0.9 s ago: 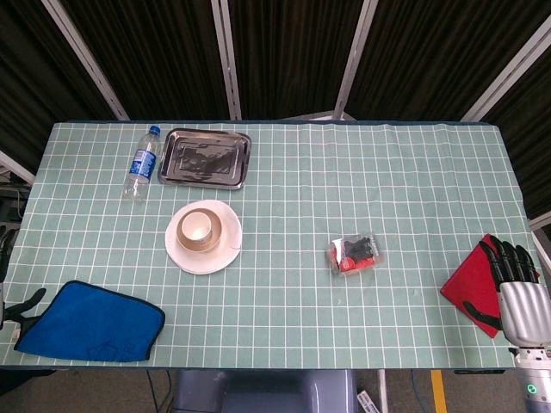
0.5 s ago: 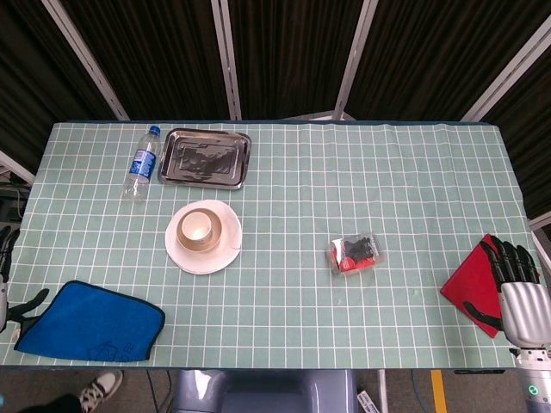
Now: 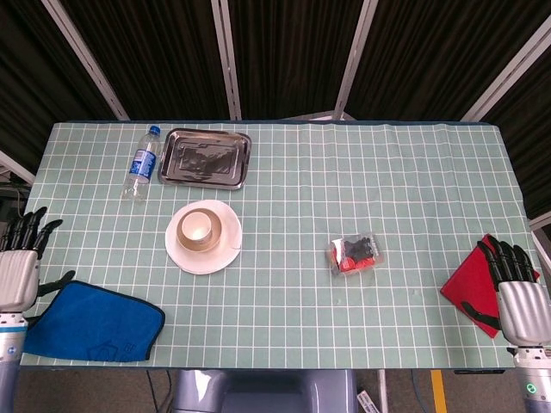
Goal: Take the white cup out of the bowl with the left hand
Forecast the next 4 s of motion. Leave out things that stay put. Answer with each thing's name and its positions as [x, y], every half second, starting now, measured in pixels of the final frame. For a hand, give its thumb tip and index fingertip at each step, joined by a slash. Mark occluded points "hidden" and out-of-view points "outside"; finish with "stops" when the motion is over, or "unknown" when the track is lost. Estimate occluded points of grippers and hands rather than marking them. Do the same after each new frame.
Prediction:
white cup: [197, 227] [197, 227] [197, 227] [199, 226] [199, 222] [172, 222] [136, 226] [135, 236] [139, 242]
left hand: [74, 273]/[61, 221] [152, 243]/[153, 221] [177, 244]/[180, 225] [194, 242]/[197, 229] [190, 233]/[194, 228] [159, 231]/[163, 228] [122, 237]/[126, 234] [123, 247]/[126, 240] [128, 254]/[133, 243]
right hand: [462, 303]/[479, 242] [466, 300]/[485, 238] [470, 299]/[492, 237] [473, 298]/[497, 235] [474, 298]/[498, 235] [470, 300]/[494, 238] stops

